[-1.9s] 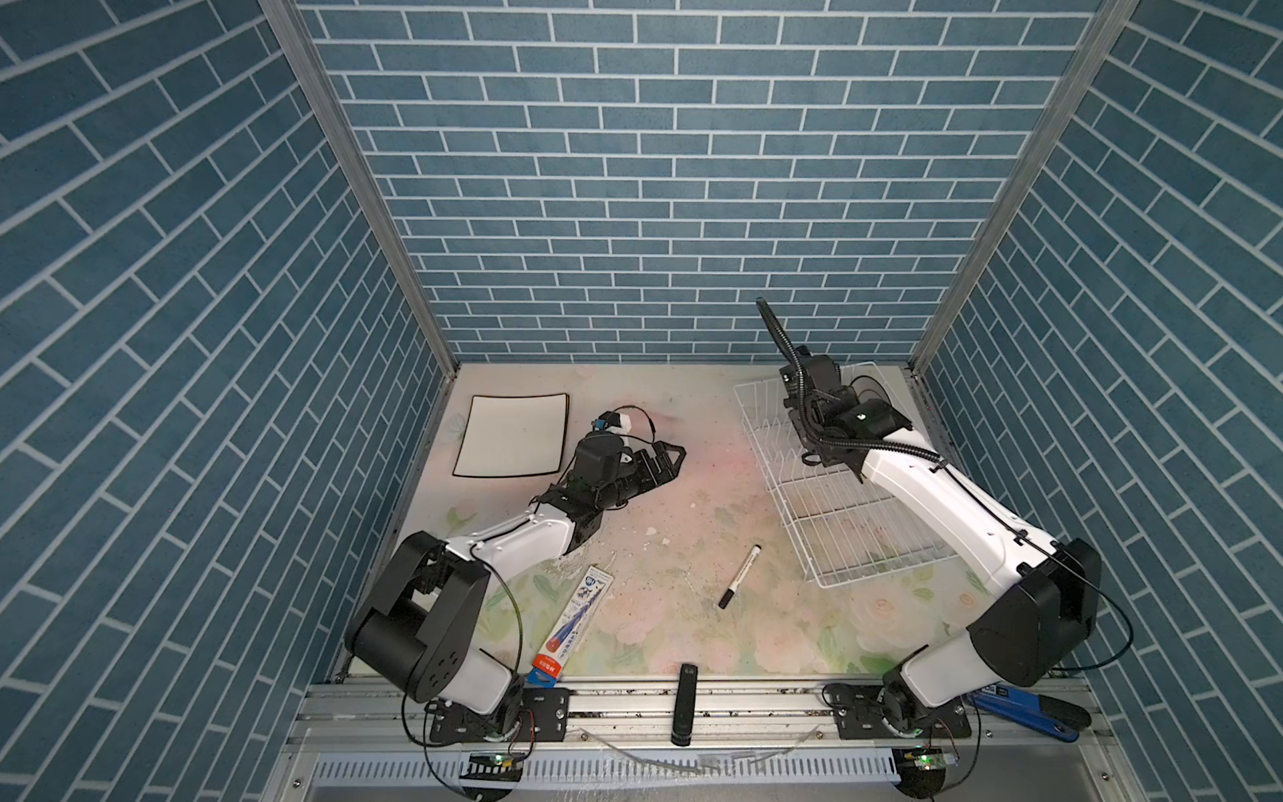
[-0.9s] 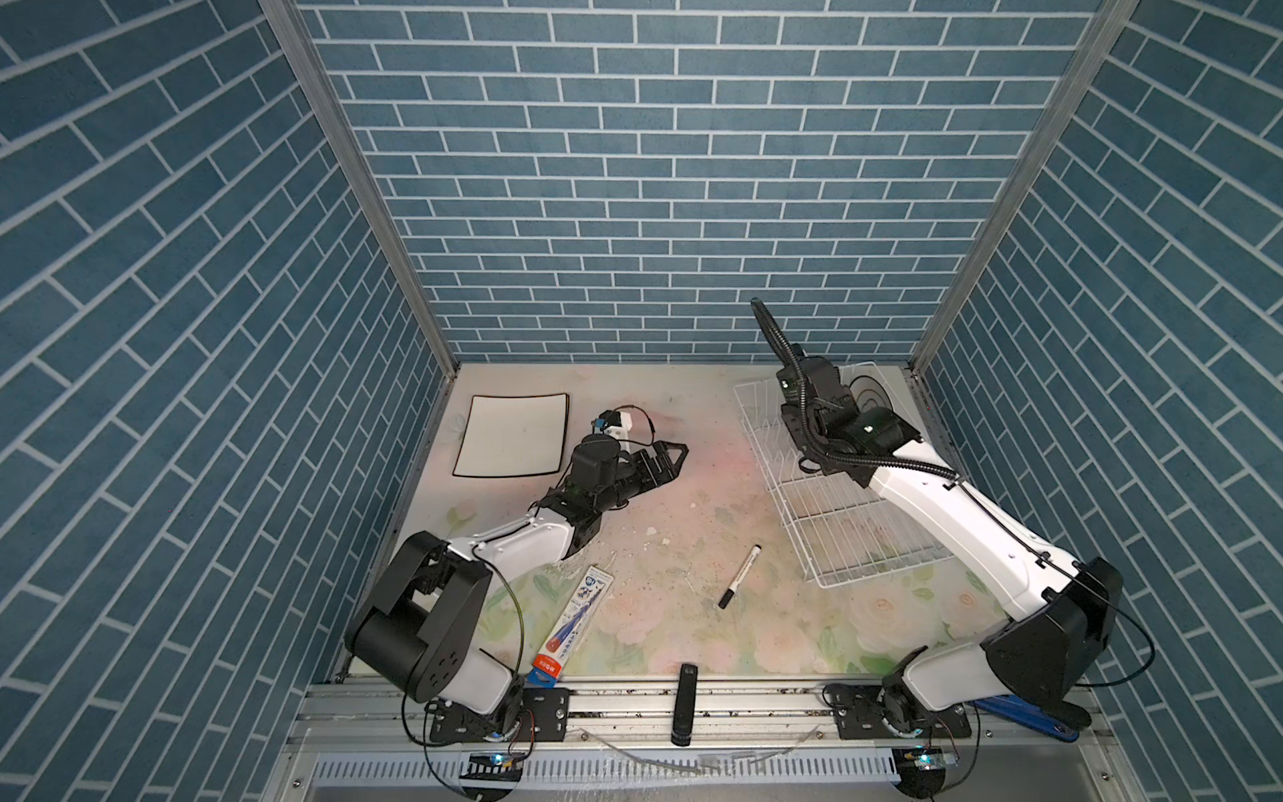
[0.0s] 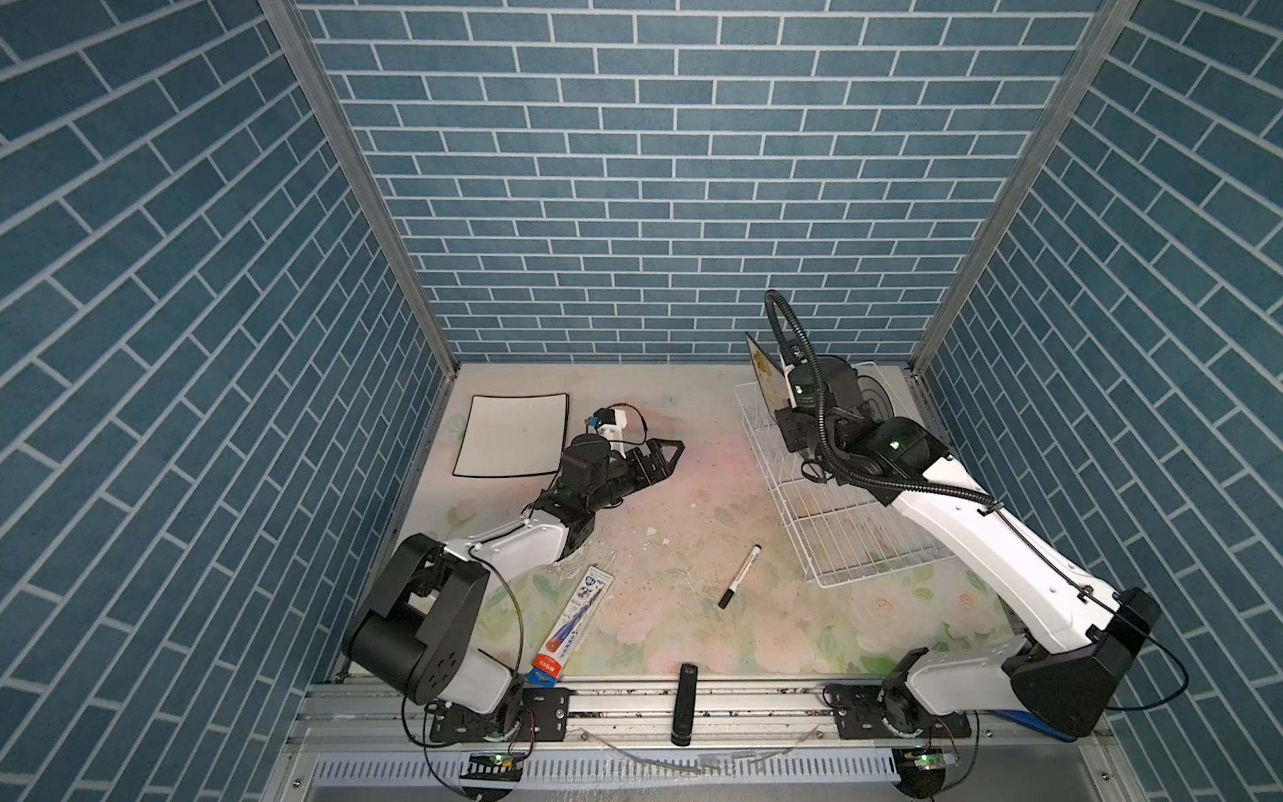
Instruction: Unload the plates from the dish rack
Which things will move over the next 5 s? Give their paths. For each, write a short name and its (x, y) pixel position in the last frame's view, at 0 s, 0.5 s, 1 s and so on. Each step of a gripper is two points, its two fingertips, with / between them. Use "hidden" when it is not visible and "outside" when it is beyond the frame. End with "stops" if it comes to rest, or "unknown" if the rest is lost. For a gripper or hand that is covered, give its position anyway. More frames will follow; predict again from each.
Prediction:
square floral plate: (776, 407) (741, 411) (706, 396) (693, 391) (689, 383) (677, 384) (676, 389) (673, 392) (672, 392) (667, 391) (633, 395)
robot's left gripper: (652, 460)/(682, 446) (651, 450)/(680, 437) (609, 447)/(636, 428) (589, 440)/(611, 418) (605, 436)/(616, 412) (621, 428)/(628, 410) (637, 417)/(641, 405) (644, 411)/(646, 404) (644, 408)/(644, 405) (643, 410)/(643, 408) (618, 408)/(619, 405)
robot's right gripper: (797, 399)/(805, 396) (765, 399)/(772, 397) (739, 376)/(745, 377) (730, 379)/(734, 382) (731, 387)/(733, 390) (724, 392)/(726, 395) (722, 396)/(724, 399) (719, 397)/(720, 400) (718, 396)/(719, 399) (724, 386)/(729, 408) (760, 381)/(762, 405)

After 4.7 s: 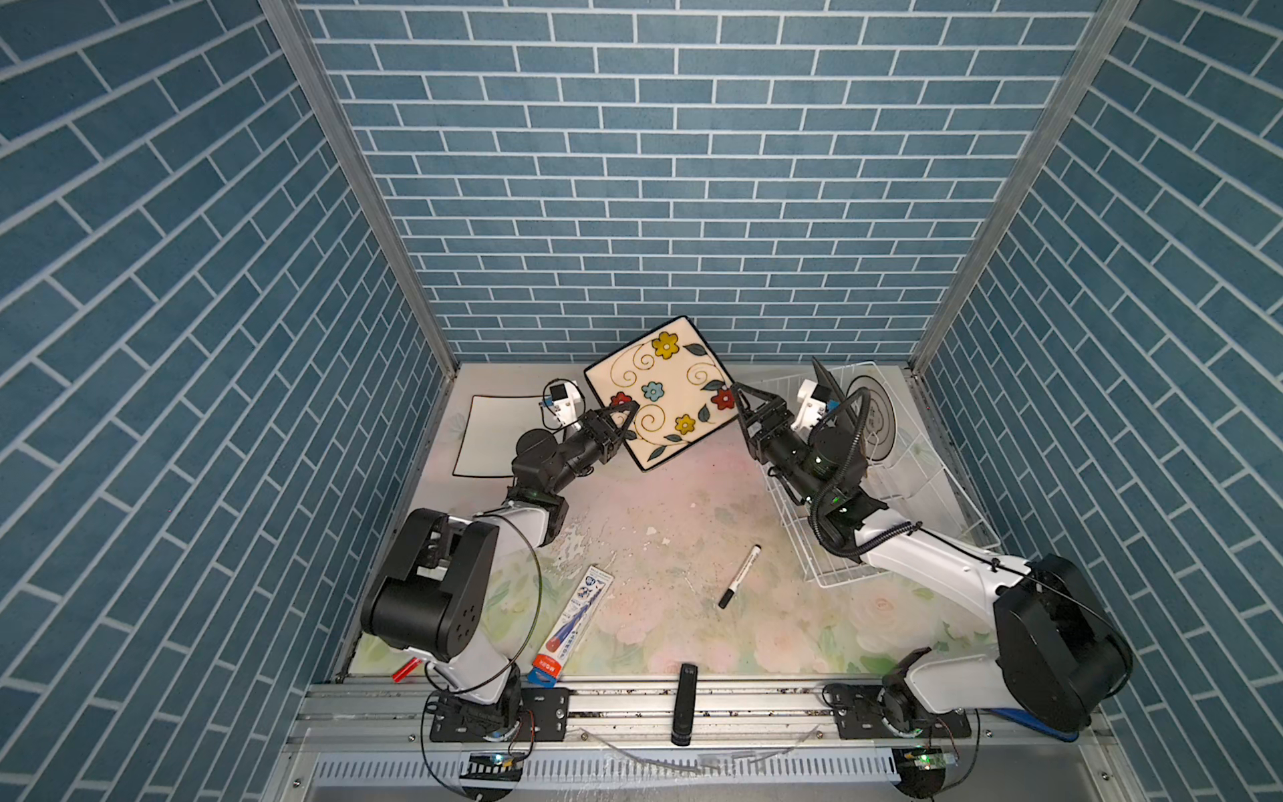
square floral plate: (664, 391) (613, 398) (553, 412) (499, 435) (492, 439) (491, 439) (491, 439) (491, 437) (494, 431) stops
robot's left gripper: (635, 407)/(636, 404) (599, 419)/(601, 415) (534, 434)/(536, 430) (487, 461)/(487, 456) (486, 465)/(486, 460) (485, 469)/(484, 464) (485, 460)/(484, 456) (485, 463)/(485, 458) (494, 456)/(493, 452) stops
robot's right gripper: (735, 385)/(739, 408) (769, 379)/(771, 403) (773, 385)/(779, 409) (765, 391)/(772, 415) (748, 398)/(757, 421) (738, 400)/(746, 423) (733, 392)/(740, 414) (724, 387)/(730, 410) (718, 383)/(725, 405) stops

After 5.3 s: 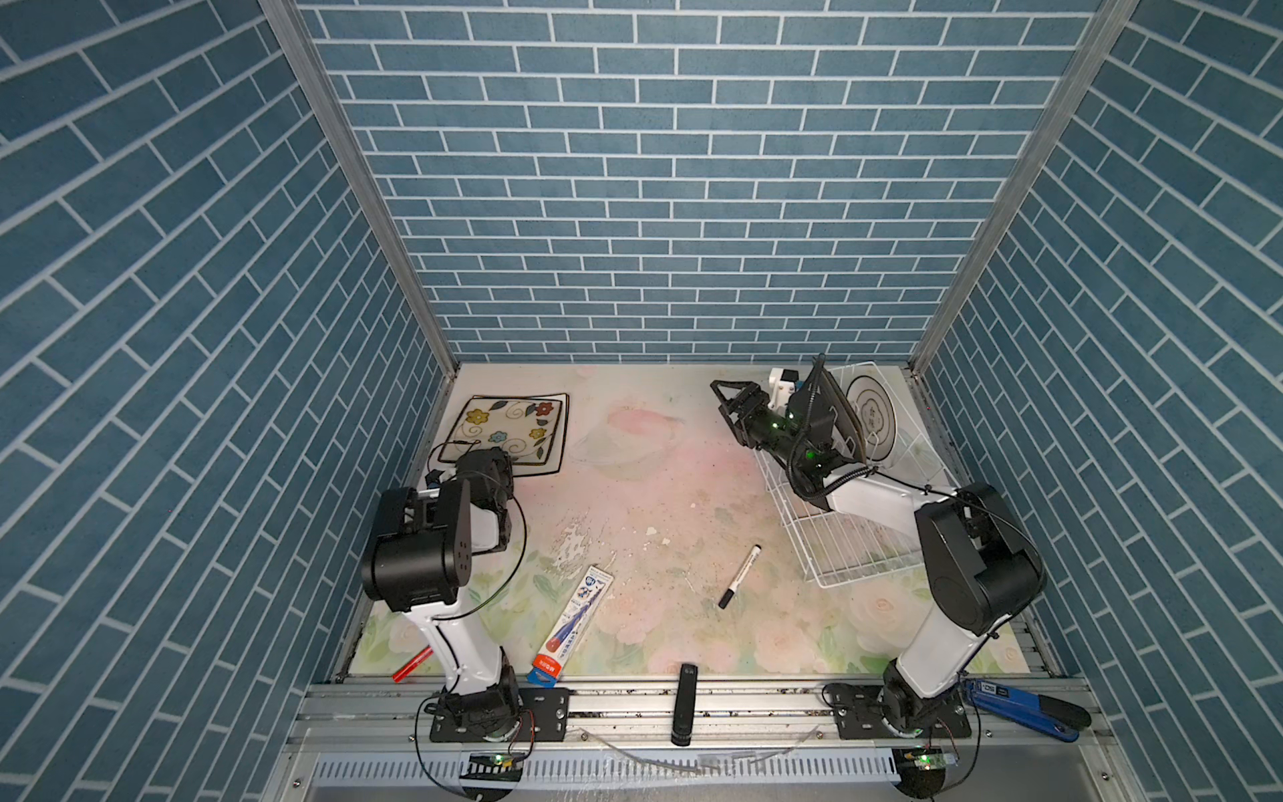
robot's left gripper: (497, 453)/(497, 448) (498, 452)/(497, 447) (500, 452)/(497, 435) (504, 458)/(500, 431) (504, 450)/(503, 419) (511, 454)/(512, 421) (513, 464)/(515, 427) (512, 467)/(515, 426) (511, 472)/(514, 431) (503, 478)/(506, 436) (486, 493)/(497, 448)

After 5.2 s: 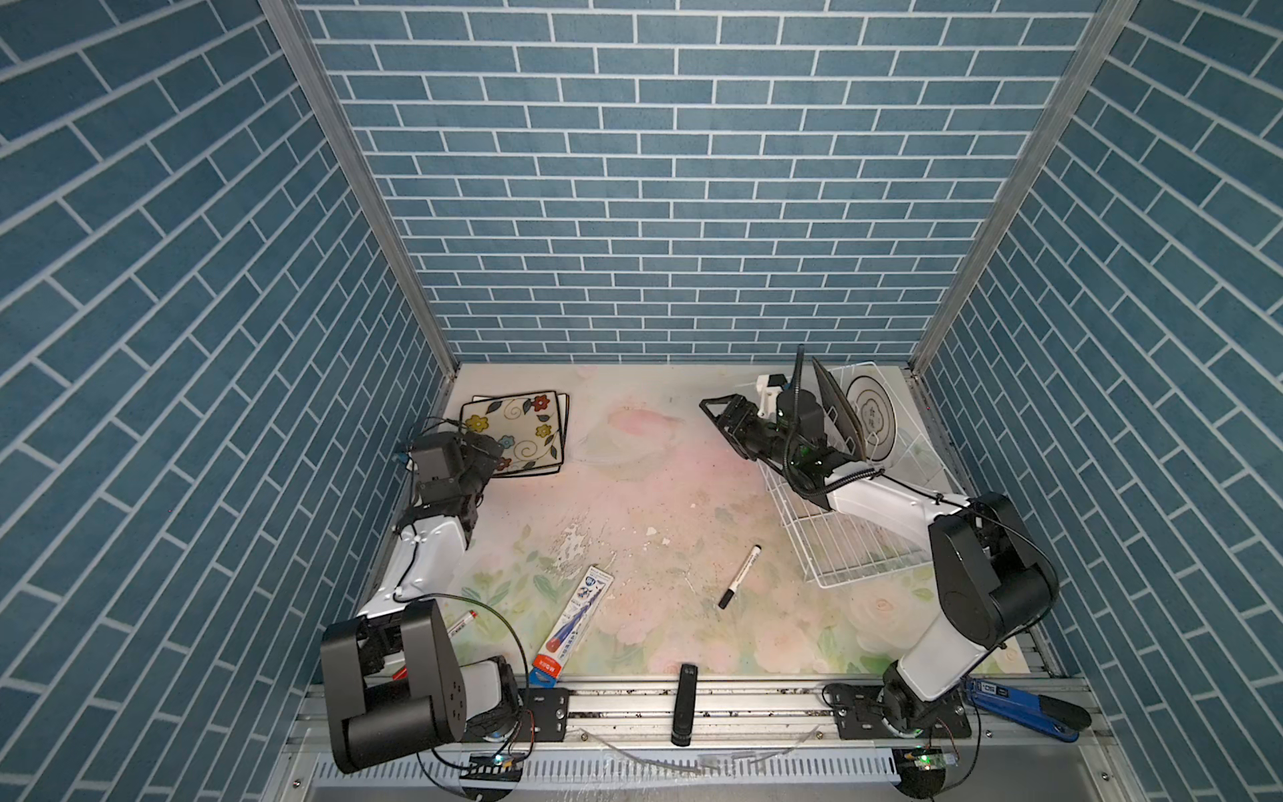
robot's left gripper: (469, 482)/(489, 438) (440, 421)/(475, 388) (433, 427)/(469, 397) (448, 430)/(480, 401) (459, 418)/(486, 386) (460, 412)/(485, 379) (466, 408)/(489, 375) (469, 404)/(490, 370) (454, 390)/(488, 360) (542, 396)/(583, 376) (625, 426)/(669, 417)
robot's right gripper: (700, 404)/(716, 424) (663, 412)/(686, 425) (656, 417)/(678, 430) (657, 420)/(679, 433) (659, 426)/(683, 438) (664, 425)/(689, 436) (665, 424)/(690, 435) (667, 426)/(692, 437) (675, 428)/(702, 438) (725, 415)/(762, 416) (826, 440)/(872, 433)

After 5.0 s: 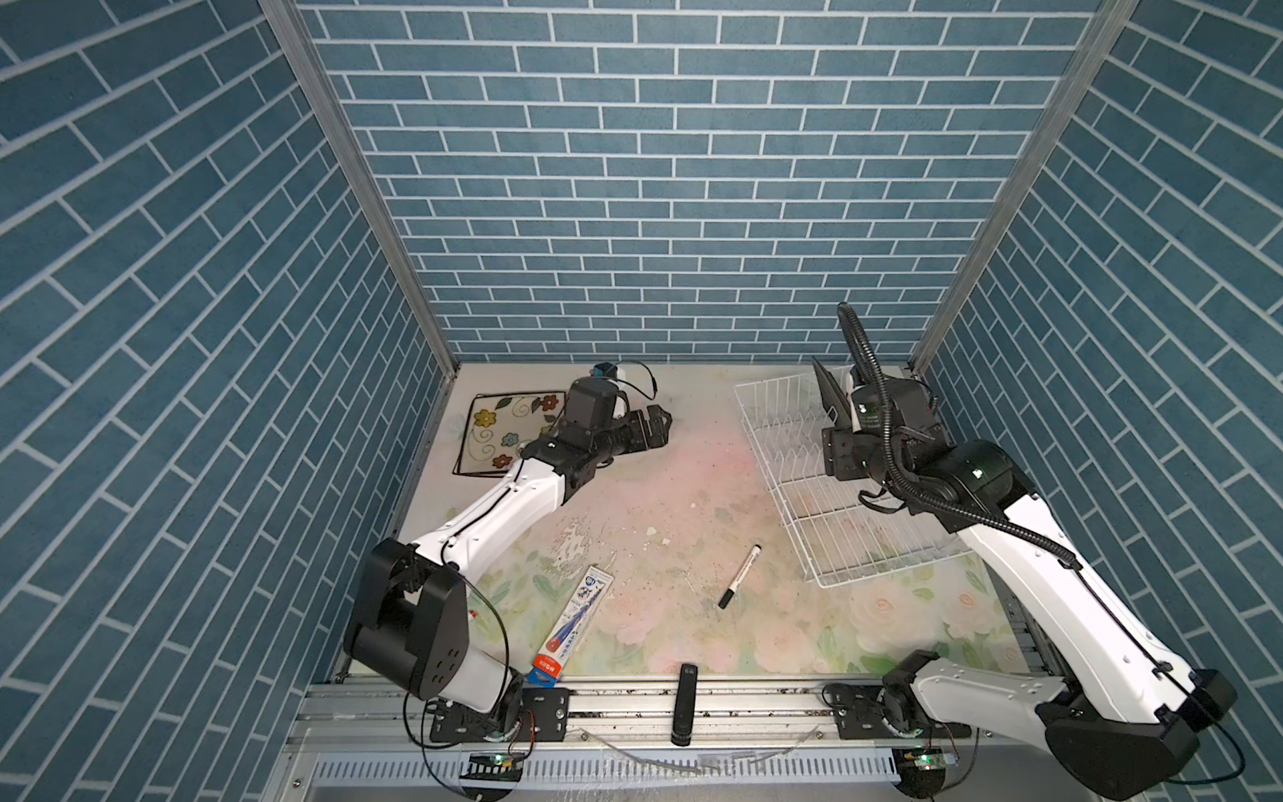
robot's left gripper: (625, 426)/(669, 417) (649, 465)/(691, 459) (653, 463)/(694, 458) (664, 474)/(703, 467) (687, 480)/(727, 476) stops
robot's right gripper: (826, 440)/(872, 433) (839, 451)/(871, 442) (841, 435)/(871, 425) (847, 433)/(872, 425) (850, 429)/(866, 424) (850, 431)/(862, 427) (857, 426)/(865, 424) (859, 427)/(867, 424) (861, 430)/(869, 428) (864, 424)/(872, 422) (867, 419)/(875, 416)

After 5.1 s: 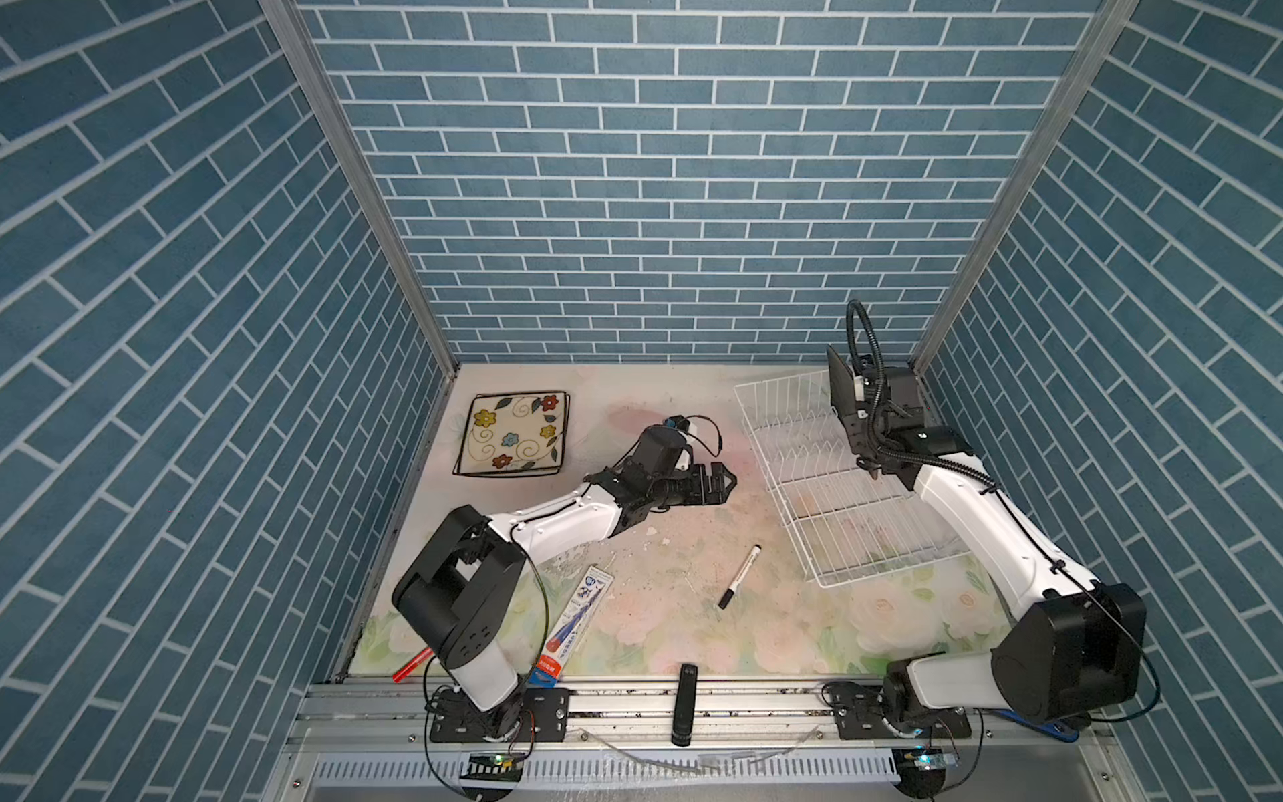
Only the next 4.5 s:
square black plate: (850, 405) (848, 399) (835, 398) (823, 397) (786, 382) (751, 372) (731, 382) (714, 387) (704, 400) (702, 399)
robot's left gripper: (695, 484)/(736, 481) (693, 480)/(735, 478) (686, 478)/(723, 468) (671, 455)/(704, 442) (662, 448)/(687, 430) (657, 439)/(678, 420) (660, 425)/(672, 406) (663, 420)/(672, 403) (667, 416)/(671, 404) (669, 411)/(670, 405)
robot's right gripper: (868, 417)/(876, 415) (869, 411)/(878, 408) (860, 408)/(869, 406) (847, 404)/(856, 404) (823, 382)/(830, 383) (781, 386)/(784, 389) (765, 400)/(767, 403) (751, 401)/(752, 405) (740, 415)/(741, 418) (738, 414)/(739, 418)

